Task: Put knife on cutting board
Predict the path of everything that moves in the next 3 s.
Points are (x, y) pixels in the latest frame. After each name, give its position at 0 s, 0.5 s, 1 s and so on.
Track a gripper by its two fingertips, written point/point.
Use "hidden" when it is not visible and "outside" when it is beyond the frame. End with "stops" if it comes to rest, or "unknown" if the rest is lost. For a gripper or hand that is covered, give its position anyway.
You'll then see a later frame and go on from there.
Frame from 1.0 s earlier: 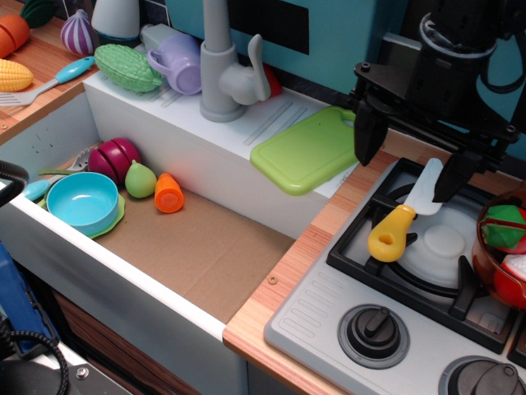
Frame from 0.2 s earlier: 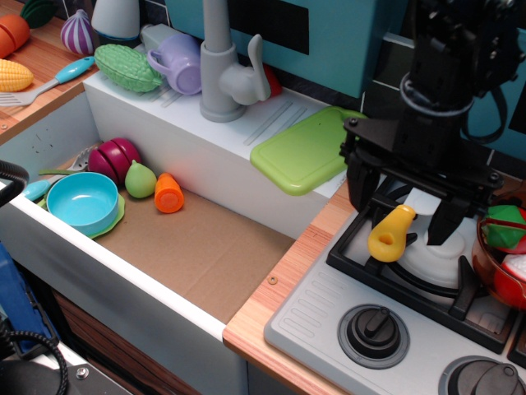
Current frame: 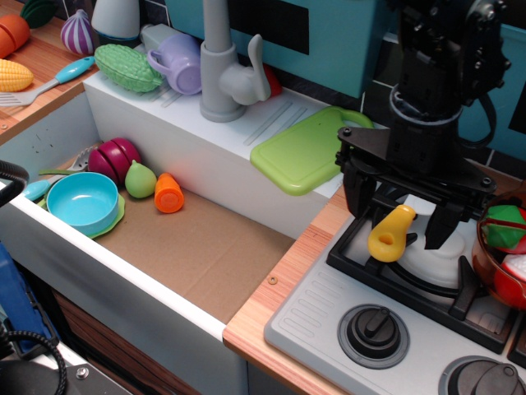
toy knife with yellow handle: (406, 211) (405, 212) (404, 212) (394, 204) (349, 156) (319, 133) (307, 130)
black robot gripper: (357, 217)/(429, 249) (359, 232)/(418, 256) (361, 248)/(407, 264) (352, 240)/(393, 256) (302, 191)/(343, 207) (276, 168)/(313, 182) (265, 162)/(298, 177)

